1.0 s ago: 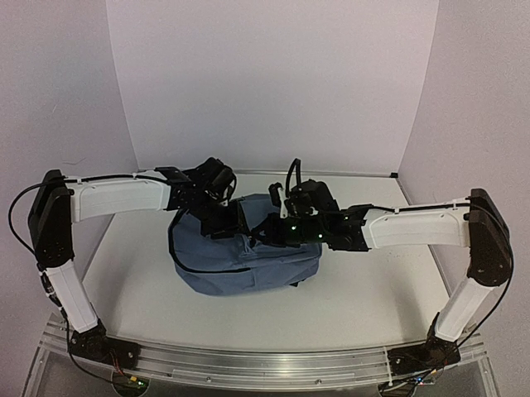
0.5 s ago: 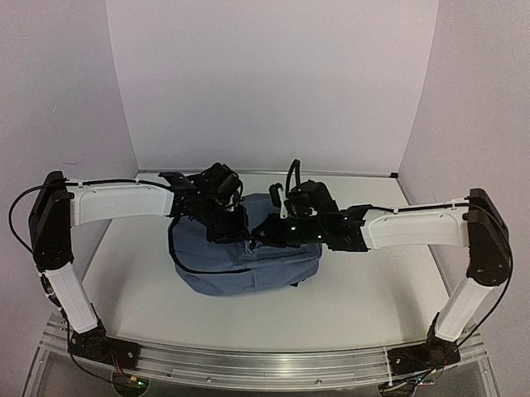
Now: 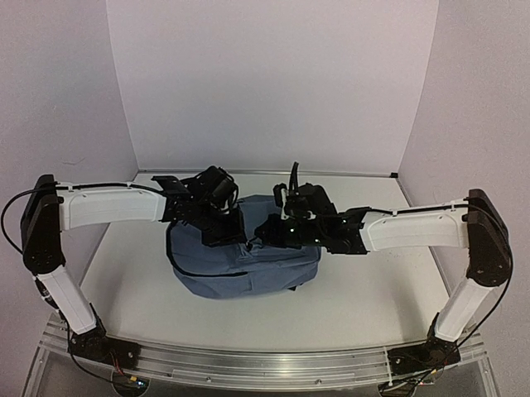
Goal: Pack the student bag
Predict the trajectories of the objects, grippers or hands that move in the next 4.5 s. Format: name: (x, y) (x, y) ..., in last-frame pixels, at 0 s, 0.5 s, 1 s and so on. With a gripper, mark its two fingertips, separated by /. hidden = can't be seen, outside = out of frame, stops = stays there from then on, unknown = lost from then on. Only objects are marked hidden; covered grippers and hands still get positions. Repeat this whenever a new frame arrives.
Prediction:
blue backpack: (243, 247) (240, 251) (239, 252) (238, 253) (238, 253) (236, 250) (226, 235) (221, 224) stops
robot's left gripper: (242, 241)/(242, 241) (239, 242)/(239, 242) (240, 244)/(240, 244) (229, 238)/(243, 232) (239, 235)/(240, 235) (236, 232)/(237, 232) (227, 215)/(228, 215) (206, 199)/(221, 195) (157, 189)/(184, 179) (83, 190)/(112, 174)
robot's right gripper: (258, 232)/(258, 232) (255, 242)/(255, 242) (252, 258)/(252, 258) (250, 265)/(250, 265) (250, 266)/(250, 266) (250, 263)/(250, 263) (228, 247)/(252, 247) (269, 208)/(299, 214) (323, 187)/(351, 196) (397, 157)/(425, 171)

